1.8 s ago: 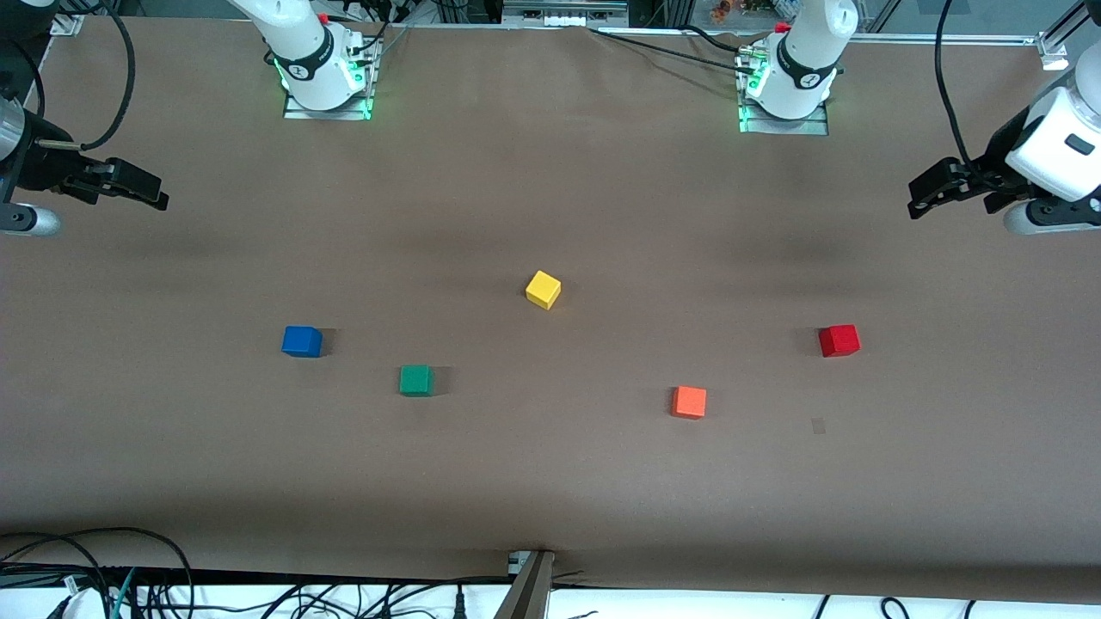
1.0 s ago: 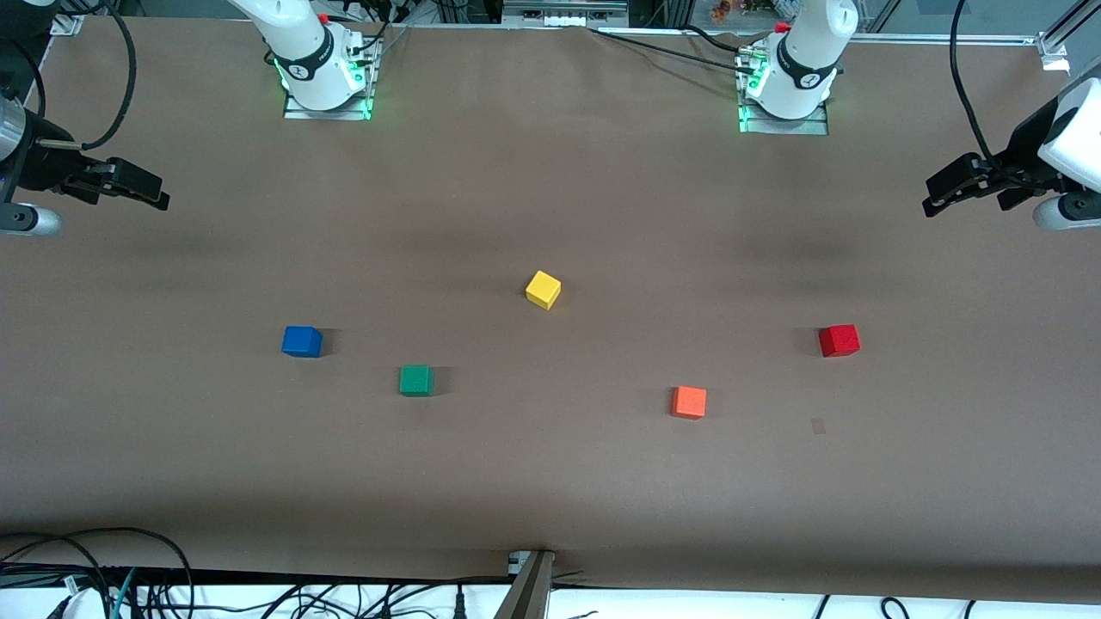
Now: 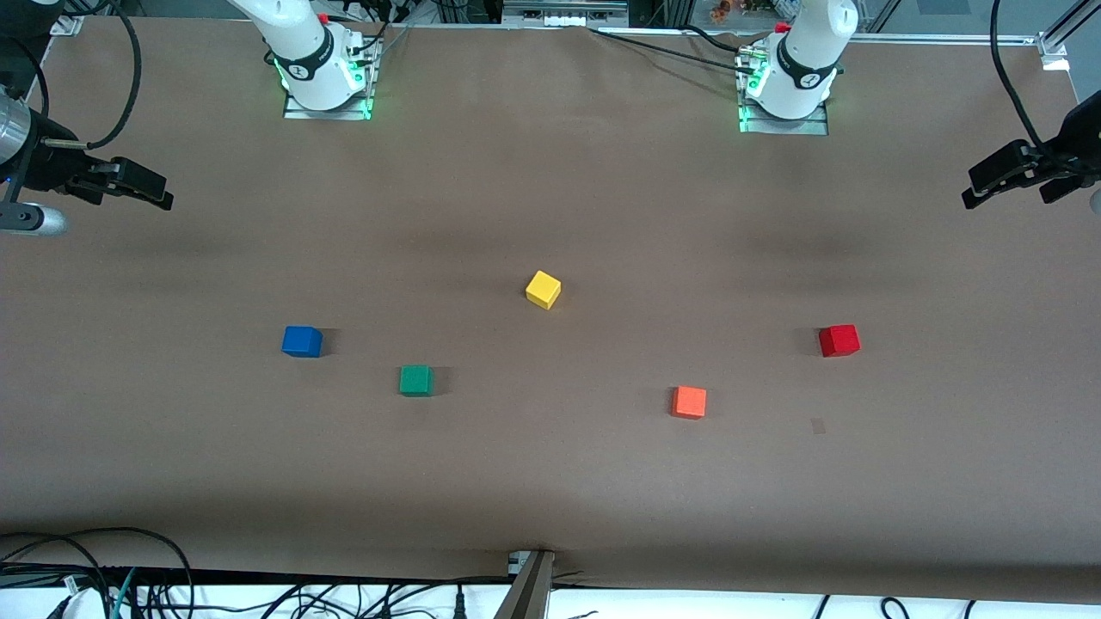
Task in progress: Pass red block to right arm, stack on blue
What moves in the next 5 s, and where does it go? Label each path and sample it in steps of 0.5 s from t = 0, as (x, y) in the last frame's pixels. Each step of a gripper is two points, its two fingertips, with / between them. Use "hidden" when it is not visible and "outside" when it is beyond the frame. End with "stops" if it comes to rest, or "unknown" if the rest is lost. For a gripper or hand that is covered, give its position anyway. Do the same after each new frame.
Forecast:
robot's left gripper: (967, 201)/(1038, 196) (962, 196)/(1033, 191) (957, 192)/(1028, 187) (955, 192)/(1025, 188) (939, 194)/(1008, 190) (901, 231)/(963, 227) (855, 271)/(908, 267) (828, 302)/(875, 298) (823, 321)/(869, 318) (820, 336)/(865, 333) (819, 339)/(860, 337)

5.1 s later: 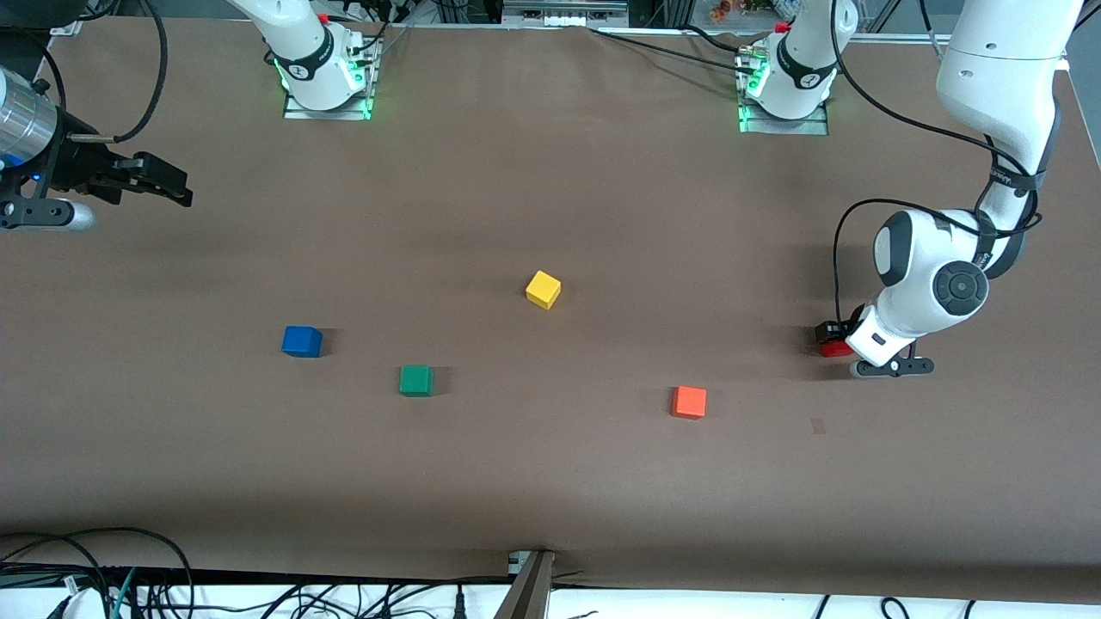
red block: (840, 340) (840, 342) (837, 347) (828, 348) (760, 321) (683, 300) (614, 274) (547, 260) (527, 259) (509, 258) (508, 261)
robot's left gripper: (821, 339)/(857, 338) (825, 340)/(851, 340) (842, 353)/(870, 364) (814, 335)/(838, 357) (760, 306)/(770, 338) (677, 283)/(676, 318) (605, 255)/(601, 295) (544, 241)/(539, 282) (515, 238)/(512, 279) (508, 239)/(506, 279) (506, 242)/(505, 283)
robot's right gripper: (122, 198)/(186, 200) (120, 198)/(185, 200) (138, 196)/(202, 197) (195, 196)/(248, 190) (271, 208)/(305, 198) (330, 243)/(338, 232) (413, 269)/(411, 257) (496, 260)/(496, 247) (499, 257)/(493, 245) (527, 255)/(528, 245) (528, 259)/(529, 253)

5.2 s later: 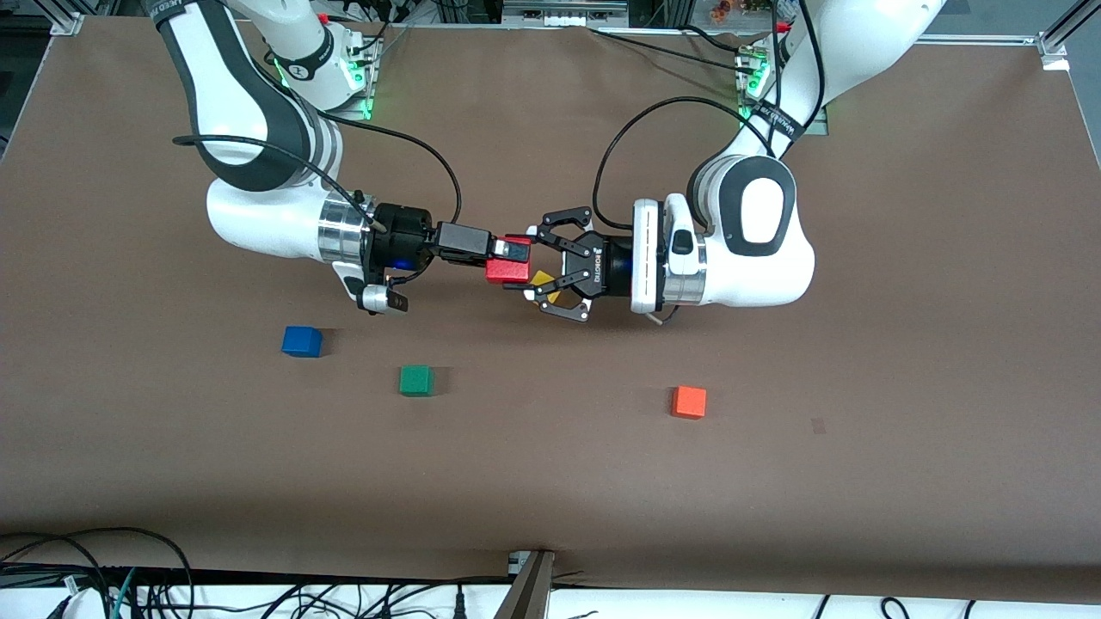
red block: (507, 261) (505, 264) (471, 278) (400, 302) (318, 329) (286, 340) stops
robot's left gripper: (507, 240)/(505, 284) (554, 243)/(550, 312) (657, 263)/(648, 327) (763, 264)/(754, 325) (845, 209)/(844, 275) (855, 136)/(885, 201) (908, 173)/(955, 230) (931, 188)/(991, 237) (947, 199)/(1019, 216) (906, 193)/(974, 185) (916, 194)/(986, 198)
robot's right gripper: (528, 260)/(529, 253) (523, 263)/(525, 256) (480, 274)/(499, 264) (374, 301)/(400, 295) (275, 329)/(303, 328) (275, 339)/(302, 340) (276, 338)/(304, 339) (262, 330)/(309, 331) (193, 299)/(250, 292) (78, 252)/(152, 247) (86, 223)/(153, 228)

